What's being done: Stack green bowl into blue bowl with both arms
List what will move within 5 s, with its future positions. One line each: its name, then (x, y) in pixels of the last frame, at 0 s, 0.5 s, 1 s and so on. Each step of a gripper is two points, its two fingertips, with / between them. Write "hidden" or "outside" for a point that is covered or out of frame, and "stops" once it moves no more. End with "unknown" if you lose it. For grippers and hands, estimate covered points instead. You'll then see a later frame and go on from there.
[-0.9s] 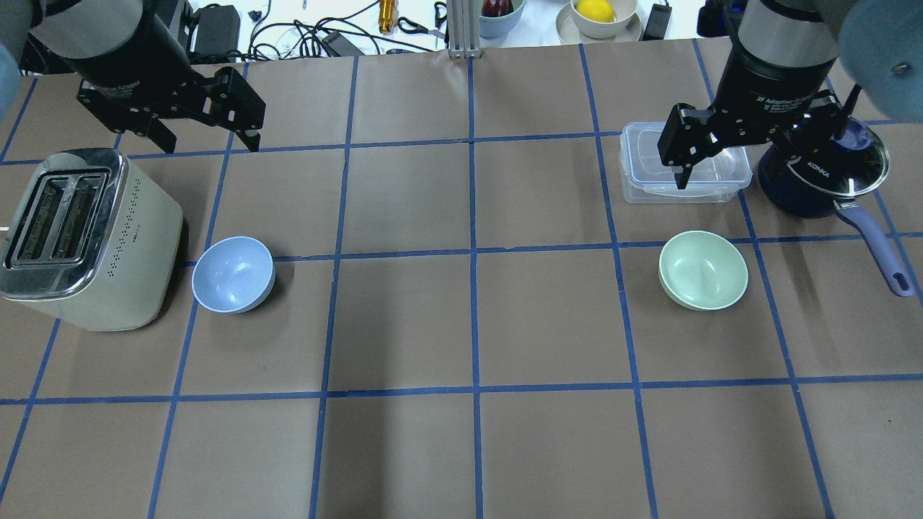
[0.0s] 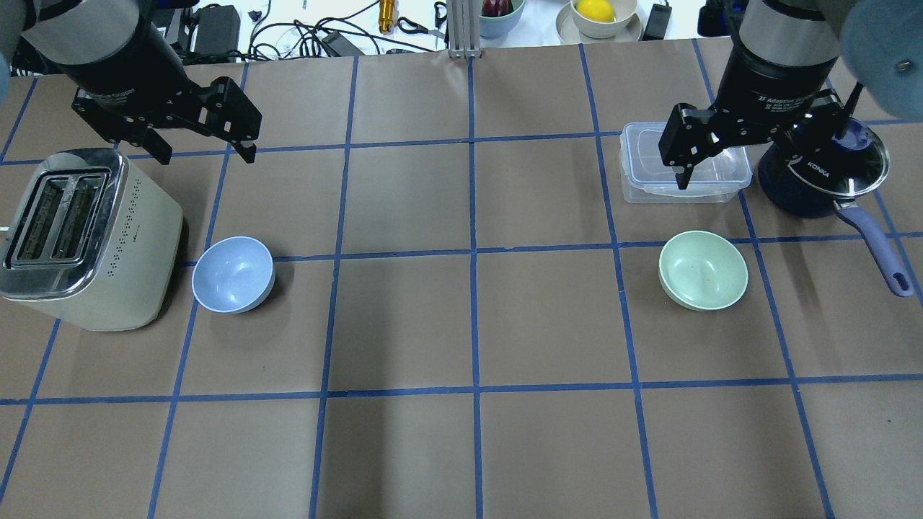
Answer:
blue bowl: (234, 275) (234, 275) (234, 275) (234, 275) (234, 275) (242, 266) (262, 244) (375, 247) (454, 242) (467, 233) (470, 231)
green bowl: (702, 271) (702, 271) (702, 271) (702, 271) (702, 271) (702, 271) (702, 271) (702, 271) (699, 271) (712, 260) (675, 242)
robot's left gripper: (172, 157)/(250, 156) (174, 165)/(251, 164) (195, 209)/(262, 206) (230, 269)/(286, 269) (248, 282)/(293, 284) (267, 283)/(280, 284) (311, 237)/(314, 238) (440, 237)/(443, 236) (493, 234)/(496, 234) (499, 228)/(513, 227) (412, 198)/(465, 193)
robot's right gripper: (682, 183)/(764, 178) (683, 185)/(765, 179) (683, 184)/(766, 179) (680, 187)/(763, 183) (669, 185)/(750, 185) (749, 170)/(825, 173) (742, 217)/(805, 218) (718, 259)/(774, 257) (709, 270)/(742, 269) (738, 267)/(741, 267) (762, 229)/(764, 229)

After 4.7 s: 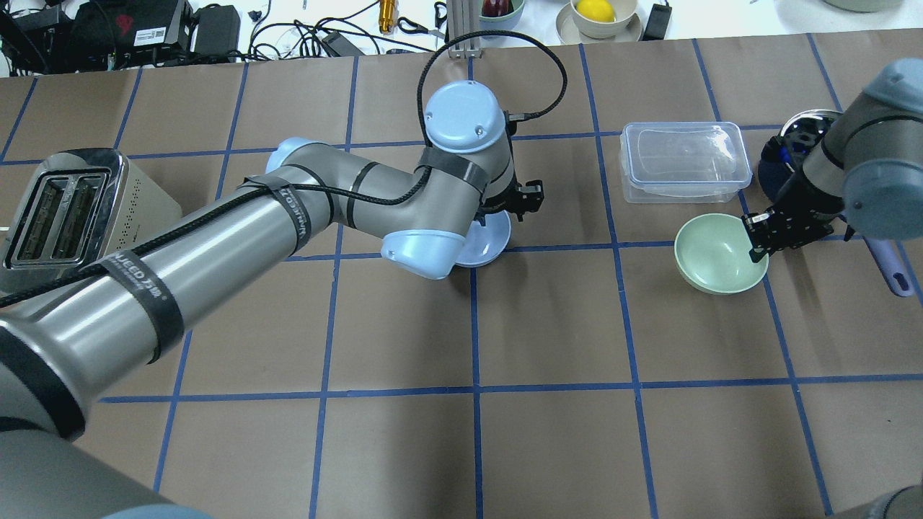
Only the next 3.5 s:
green bowl: (720, 254) (642, 232) (565, 211) (506, 206) (472, 223) stops
robot's left gripper: (482, 217)/(516, 213) (348, 187)/(406, 185) (197, 168)/(272, 167) (177, 136)/(256, 130) (182, 142)/(260, 141) stops
robot's right gripper: (754, 256)/(756, 256) (733, 213)/(736, 214) (617, 202)/(620, 202) (531, 218)/(534, 218) (509, 230)/(512, 230) (493, 212)/(527, 217) (560, 161)/(619, 169) (634, 169)/(707, 174)

